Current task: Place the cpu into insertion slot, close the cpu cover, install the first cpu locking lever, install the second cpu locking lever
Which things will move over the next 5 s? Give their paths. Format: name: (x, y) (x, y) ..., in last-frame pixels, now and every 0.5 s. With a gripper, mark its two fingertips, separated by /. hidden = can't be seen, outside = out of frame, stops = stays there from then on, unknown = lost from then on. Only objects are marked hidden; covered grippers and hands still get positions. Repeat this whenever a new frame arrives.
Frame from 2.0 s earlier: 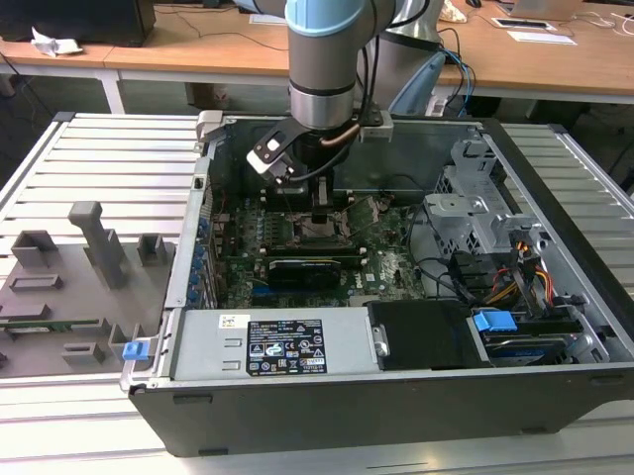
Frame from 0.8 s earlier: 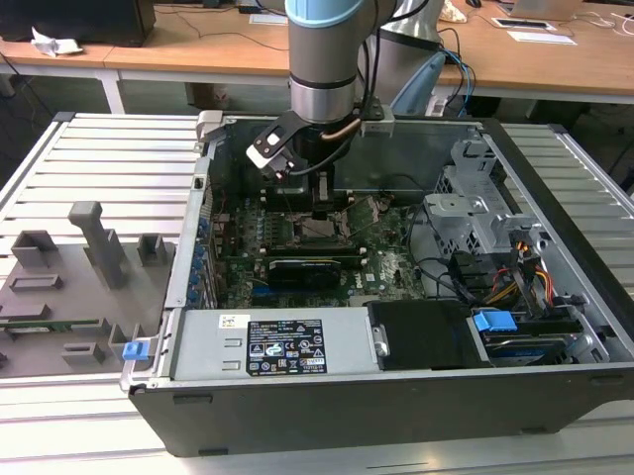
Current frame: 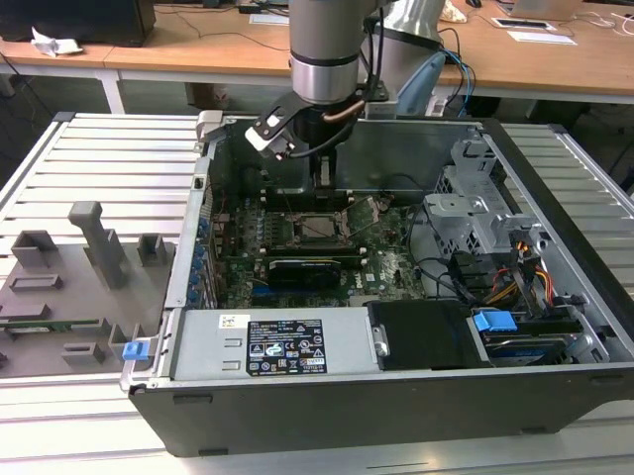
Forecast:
gripper: (321, 209)/(321, 209) (322, 201)/(322, 201) (323, 194)/(323, 194) (324, 198)/(324, 197) (334, 197)/(334, 196) (343, 198)/(343, 198) (351, 199)/(351, 198) (354, 199)/(354, 199) (363, 200)/(363, 200) (377, 204)/(377, 204) (381, 205)/(381, 204)

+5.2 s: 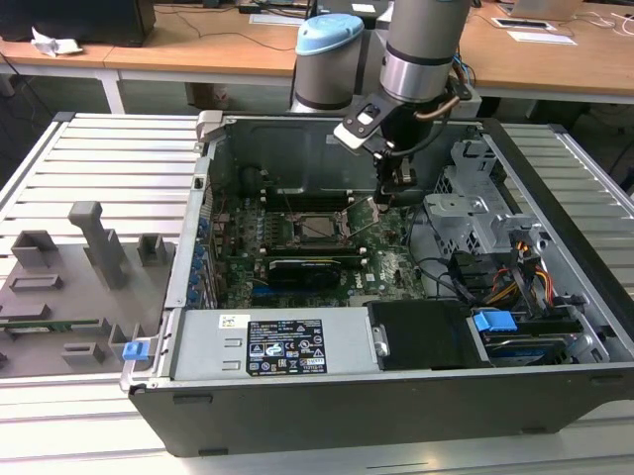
metal CPU socket cover: (361, 216) (361, 216) (361, 216) (361, 216) (361, 216) (355, 215) (350, 214) (347, 213) (343, 213) (340, 213) (330, 220)
gripper: (382, 205)/(382, 205) (385, 205)/(385, 205) (387, 206)/(387, 206) (388, 208)/(388, 208) (388, 210)/(387, 210) (384, 210)/(384, 210) (376, 210)/(376, 210) (369, 211)/(369, 210) (362, 211)/(362, 211) (354, 212)/(354, 212) (347, 213)/(347, 212)

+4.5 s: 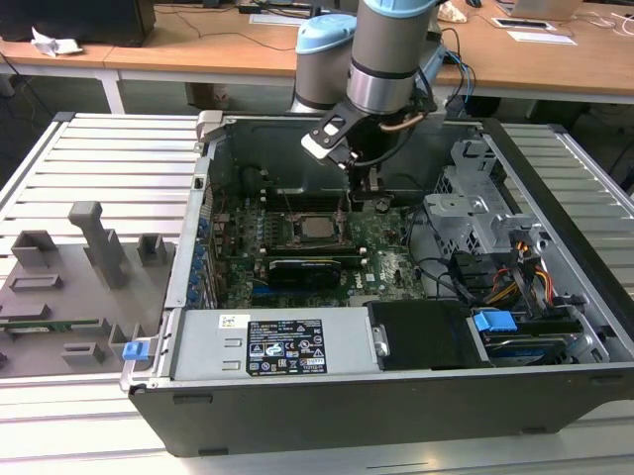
metal CPU socket cover: (340, 213) (330, 220) (320, 228) stops
gripper: (354, 212)/(354, 212) (347, 213)/(347, 212) (342, 214)/(342, 214) (337, 214)/(337, 214) (332, 214)/(332, 214) (328, 214)/(328, 214) (324, 214)/(324, 214) (320, 214)/(320, 214) (319, 213)/(319, 213) (320, 210)/(320, 209) (320, 206)/(320, 206)

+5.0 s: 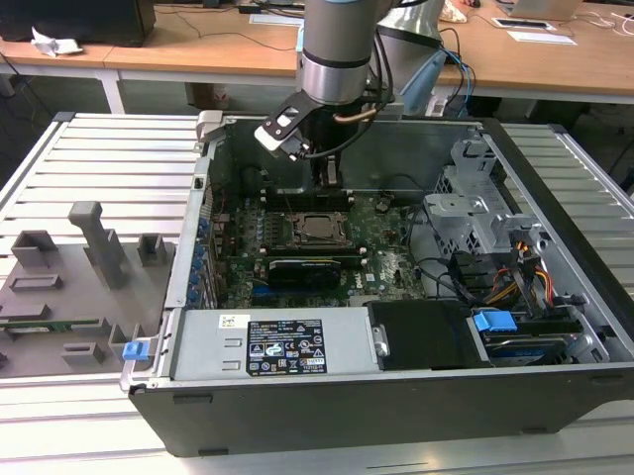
gripper: (320, 206)/(320, 206) (321, 201)/(321, 201) (321, 195)/(321, 195) (322, 188)/(322, 188) stops

